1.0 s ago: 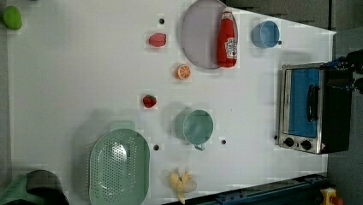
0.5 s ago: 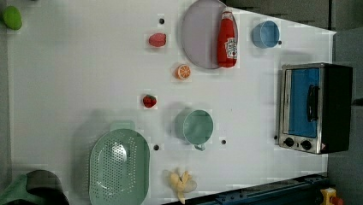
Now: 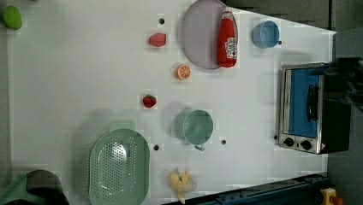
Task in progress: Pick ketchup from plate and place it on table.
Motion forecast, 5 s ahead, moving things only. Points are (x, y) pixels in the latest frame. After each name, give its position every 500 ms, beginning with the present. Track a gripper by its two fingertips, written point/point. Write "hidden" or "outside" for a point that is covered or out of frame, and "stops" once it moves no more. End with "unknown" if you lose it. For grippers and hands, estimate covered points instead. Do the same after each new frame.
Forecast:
red ketchup bottle: (227, 40) (227, 40) (227, 40) (227, 39) (227, 38) (227, 36) (227, 33) (241, 37) (309, 31) (294, 52) (280, 73)
black robot gripper: (311, 72)/(326, 96) (247, 73)/(264, 85) (237, 60)/(254, 69) (227, 49)/(244, 55) (223, 47)/(240, 51) (218, 45)/(236, 47) (215, 41)/(233, 43) (228, 46)/(249, 48) (292, 37)/(319, 41) (279, 58)/(304, 62) (266, 79)/(289, 83)

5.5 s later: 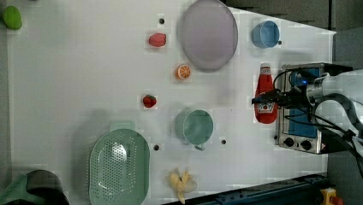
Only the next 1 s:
red ketchup bottle: (265, 96) (252, 101) (239, 106)
black robot gripper: (252, 101)/(273, 105) (254, 97)/(273, 102) (255, 92)/(272, 100)

